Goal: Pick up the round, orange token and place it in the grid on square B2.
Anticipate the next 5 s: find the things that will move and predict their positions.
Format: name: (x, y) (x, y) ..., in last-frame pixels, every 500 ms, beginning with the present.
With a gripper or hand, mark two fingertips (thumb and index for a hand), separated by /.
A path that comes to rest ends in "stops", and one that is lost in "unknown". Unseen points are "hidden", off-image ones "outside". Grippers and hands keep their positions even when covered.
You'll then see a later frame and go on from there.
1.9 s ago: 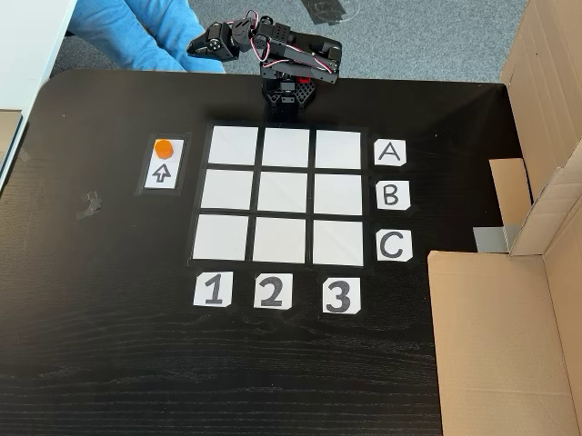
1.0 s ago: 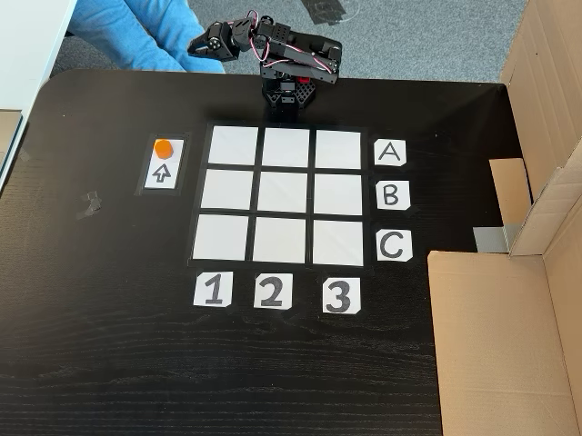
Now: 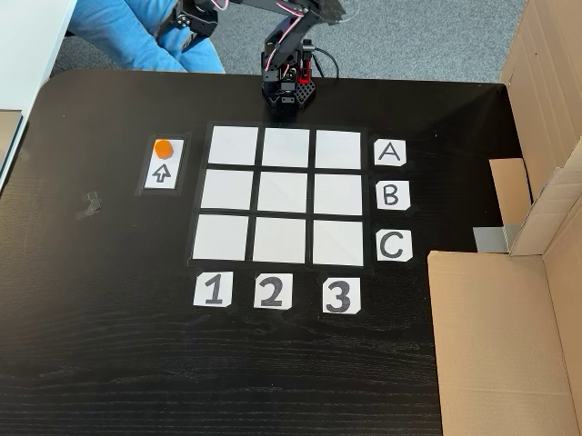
orange token: (163, 148) (163, 148) (163, 148) (163, 148) (163, 148) (163, 148) (163, 148) (163, 148) (161, 143) (161, 128) (201, 122)
gripper: (181, 51)/(159, 43) (169, 61)/(118, 54) (161, 77)/(110, 87) (156, 95)/(114, 119) (160, 115)/(130, 148) (166, 130)/(141, 167) (168, 136)/(145, 174) (171, 143)/(152, 176) (172, 147)/(167, 155) (161, 125)/(156, 133) (207, 126)/(207, 132)

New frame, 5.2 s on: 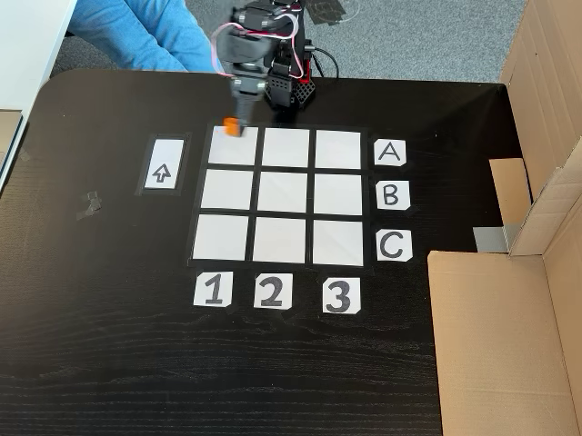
orange token: (234, 127) (279, 151) (276, 175) (277, 187) stops
gripper: (242, 133)/(243, 138) (283, 154)/(285, 161) (279, 174)/(280, 183) (280, 185)/(281, 194) (285, 185)/(286, 196) (272, 167)/(266, 201) (204, 121)/(183, 107) (185, 52)/(185, 52) (192, 48)/(192, 48) stops

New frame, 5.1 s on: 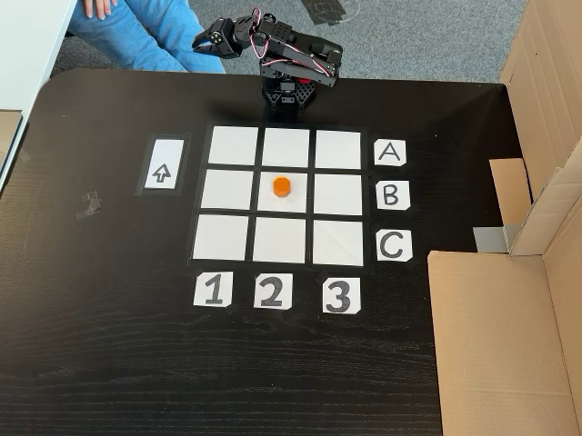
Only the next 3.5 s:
human hand: (80, 0)/(90, 17) (80, 0)/(90, 16) (84, 2)/(97, 17) (99, 10)/(125, 23) (105, 12)/(138, 26) outside outside outside

